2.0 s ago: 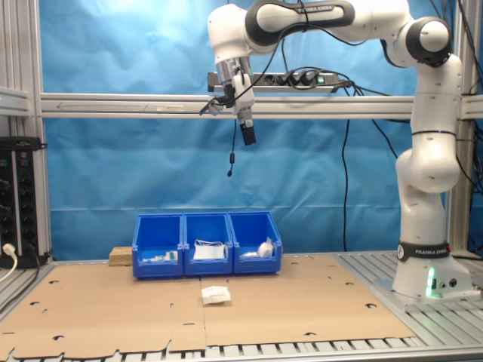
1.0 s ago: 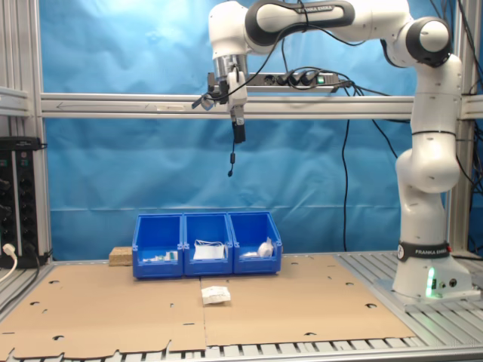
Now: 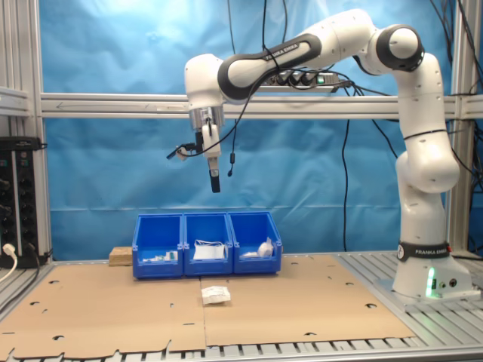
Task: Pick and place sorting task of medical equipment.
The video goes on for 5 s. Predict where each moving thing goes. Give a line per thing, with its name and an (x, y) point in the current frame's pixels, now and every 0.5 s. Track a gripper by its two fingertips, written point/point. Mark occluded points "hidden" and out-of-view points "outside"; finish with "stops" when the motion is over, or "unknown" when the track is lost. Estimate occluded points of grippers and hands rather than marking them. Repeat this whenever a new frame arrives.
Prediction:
gripper: (216, 193)/(217, 194) (219, 230)/(220, 235) (214, 251)/(214, 256) (216, 276)/(215, 283) (219, 285)/(217, 292) (219, 285)/(217, 293) (221, 289)/(219, 298) (221, 291)/(220, 300) (223, 296)/(221, 305) (218, 296)/(216, 305) (217, 297)/(215, 305)

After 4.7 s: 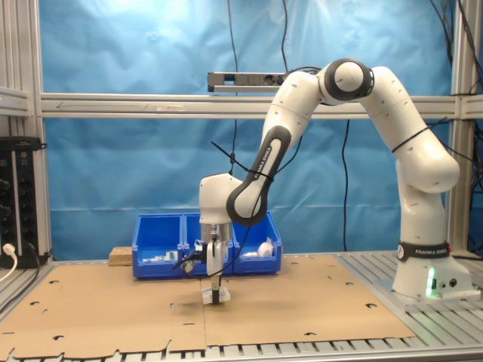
white wrapped bandage packet: (216, 295) (216, 295) (216, 295) (216, 289) (215, 284) (217, 268) (225, 235) (234, 202) (240, 195) (245, 206) (251, 217)
gripper: (218, 297)/(216, 305) (217, 297)/(215, 305) (217, 297)/(215, 305) (217, 298)/(215, 304) (216, 300)/(216, 301) (210, 285)/(209, 286) (211, 244)/(211, 245) (228, 205)/(227, 205) (250, 202)/(248, 203) (255, 214)/(253, 214) (252, 229)/(251, 230)

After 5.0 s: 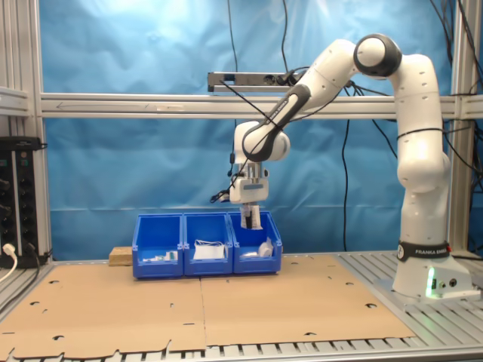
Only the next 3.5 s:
white wrapped bandage packet: (251, 217) (249, 219) (246, 221) (245, 234) (247, 247) stops
gripper: (252, 229)/(251, 230) (249, 235)/(247, 236) (247, 235)/(245, 235) (246, 234)/(244, 235) (249, 233)/(241, 236) (249, 229)/(237, 232) (228, 199)/(219, 201) (209, 161)/(205, 161)

